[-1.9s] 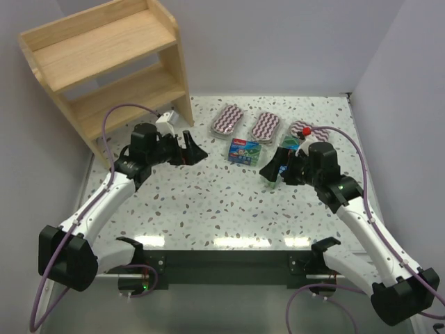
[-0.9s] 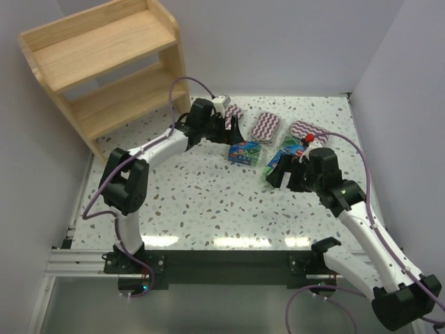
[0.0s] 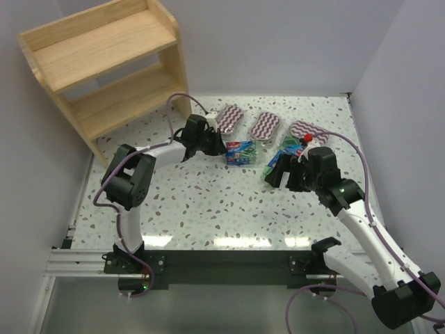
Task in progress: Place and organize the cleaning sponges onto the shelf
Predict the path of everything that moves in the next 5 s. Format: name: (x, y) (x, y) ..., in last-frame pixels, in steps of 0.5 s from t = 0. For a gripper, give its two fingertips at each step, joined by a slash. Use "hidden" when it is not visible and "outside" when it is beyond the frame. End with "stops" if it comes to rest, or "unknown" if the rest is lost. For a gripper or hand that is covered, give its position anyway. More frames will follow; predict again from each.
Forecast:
blue-green sponge pack: (241, 153) (210, 150) (211, 166) (211, 181) (211, 185) (203, 173) (166, 129) (142, 102) (130, 95) (113, 105) (94, 116)
robot's left gripper: (226, 151)/(227, 151) (203, 149)/(203, 149) (201, 178)/(201, 178) (187, 187)/(202, 185) (193, 188)/(201, 186) (191, 176)/(191, 176) (158, 136)/(158, 136) (138, 113)/(138, 113) (132, 106)/(132, 106) (118, 114)/(118, 114) (93, 132)/(93, 132)
robot's right gripper: (266, 178)/(287, 181) (261, 178)/(281, 181) (254, 180)/(273, 183) (253, 182)/(271, 185) (252, 183)/(271, 185) (253, 183)/(271, 186) (253, 183)/(271, 186) (253, 184)/(272, 187) (255, 187)/(273, 188) (256, 190)/(275, 190) (255, 191)/(274, 192)

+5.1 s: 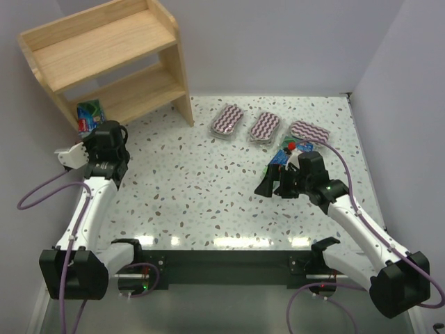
blue-green sponge pack: (277, 166) (277, 166) (277, 166) (277, 166) (277, 166) (277, 166) (275, 168) (257, 161) (221, 174) (202, 186) (202, 185)
robot's left gripper: (93, 131)/(93, 131) (89, 127)/(89, 127) (90, 119)/(90, 119) (94, 125)/(91, 110) (96, 118)/(96, 96) (163, 139)/(177, 131) (188, 160)/(204, 160) (184, 170)/(201, 171) (170, 176)/(190, 173) (191, 172)/(207, 171) (177, 186)/(192, 181)
robot's right gripper: (255, 191)/(274, 192) (255, 191)/(273, 192) (255, 193)/(274, 194) (255, 194)/(274, 194) (255, 194)/(274, 194) (266, 181)/(288, 186) (267, 169)/(286, 177) (256, 163)/(260, 163) (199, 189)/(213, 181) (202, 193)/(216, 186) (247, 168)/(268, 166)

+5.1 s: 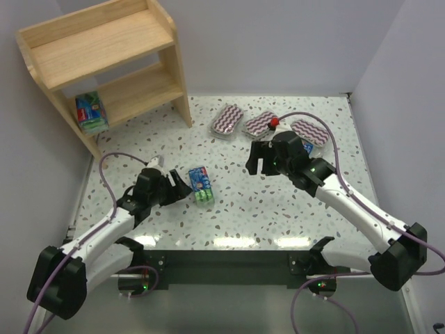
blue-green sponge pack: (202, 185) (202, 185) (201, 184) (198, 182) (193, 182) (196, 181) (209, 179) stops
robot's left gripper: (177, 194)/(191, 189) (180, 189)/(194, 185) (181, 187)/(193, 184) (169, 192)/(177, 190) (172, 189)/(173, 188) (182, 179)/(182, 179) (219, 157)/(219, 157) (184, 141)/(202, 138) (183, 180)/(197, 174) (190, 191)/(202, 182) (200, 184)/(202, 182)
robot's right gripper: (246, 165)/(268, 164) (246, 175)/(267, 173) (246, 178)/(267, 175) (246, 180)/(267, 177) (245, 183)/(265, 180) (248, 184)/(268, 181) (249, 186)/(269, 183) stops

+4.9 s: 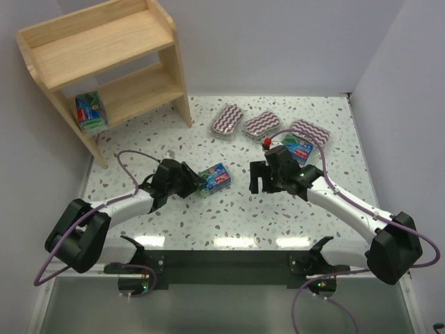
blue-green sponge pack: (213, 180) (210, 170) (168, 114) (127, 102) (118, 99) (121, 100) stops
blue-green sponge pack: (297, 149) (297, 149) (297, 149) (297, 149) (297, 149) (297, 149) (295, 149) (293, 149) (266, 149) (235, 148) (236, 149)
robot's left gripper: (197, 187)/(204, 181) (199, 177)/(199, 177) (162, 129)/(162, 129) (124, 113)/(124, 113) (120, 112)/(120, 111) (125, 107)/(121, 86) (189, 136)/(200, 128) (198, 173)/(213, 172) (189, 182)/(206, 181) (189, 174)/(207, 174) (186, 175)/(205, 175)
robot's right gripper: (250, 188)/(271, 185) (250, 188)/(271, 185) (251, 186)/(272, 184) (253, 186)/(274, 184) (254, 188)/(275, 185) (254, 187)/(277, 184) (300, 150)/(318, 164) (299, 141)/(313, 155) (256, 151)/(272, 159) (226, 164)/(244, 166) (235, 136)/(256, 135)

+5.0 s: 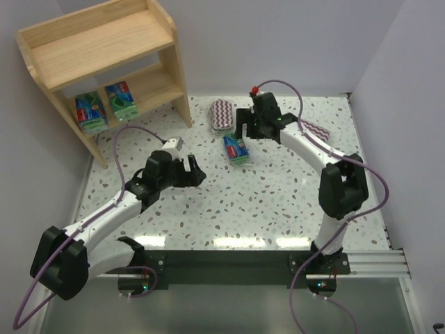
blue-green sponge pack: (236, 149) (235, 149) (229, 155) (218, 172) (208, 188) (207, 189) (207, 190) (210, 190) (203, 191) stops
robot's left gripper: (186, 175)/(205, 175) (183, 174)/(201, 175) (180, 178)/(199, 178) (176, 180)/(196, 180) (184, 180)/(197, 181) (185, 167)/(197, 169) (195, 170)/(203, 173) (200, 174)/(200, 174) (186, 181)/(186, 181) (180, 180)/(192, 173) (178, 181)/(191, 179)
robot's right gripper: (236, 135)/(257, 135) (236, 142)/(254, 142) (229, 152)/(238, 153) (206, 183)/(214, 181) (212, 191)/(220, 186) (213, 192)/(220, 188) (213, 192)/(221, 188) (217, 188)/(227, 184) (226, 162)/(244, 161) (233, 179)/(252, 178) (233, 181)/(252, 179)

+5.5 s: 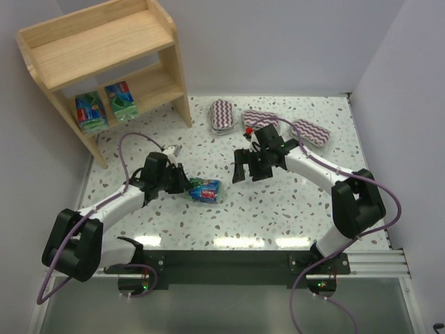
blue-green sponge pack: (204, 191) (198, 174) (173, 120) (155, 81) (155, 83) (158, 82) (162, 80) stops
robot's left gripper: (189, 187)/(192, 187) (187, 173)/(187, 173) (158, 132)/(158, 132) (147, 97)/(147, 97) (149, 97)/(149, 97) (156, 98)/(154, 89) (165, 86)/(164, 79) (168, 95)/(170, 86) (185, 122)/(190, 120) (192, 153)/(198, 155) (193, 168)/(199, 169)
robot's right gripper: (233, 181)/(252, 179) (234, 180)/(253, 178) (235, 179)/(253, 177) (236, 180)/(255, 178) (236, 179)/(255, 177) (236, 179)/(255, 176) (237, 181)/(255, 178) (239, 177)/(258, 175) (278, 128)/(298, 139) (310, 113)/(325, 128) (306, 129)/(323, 142)

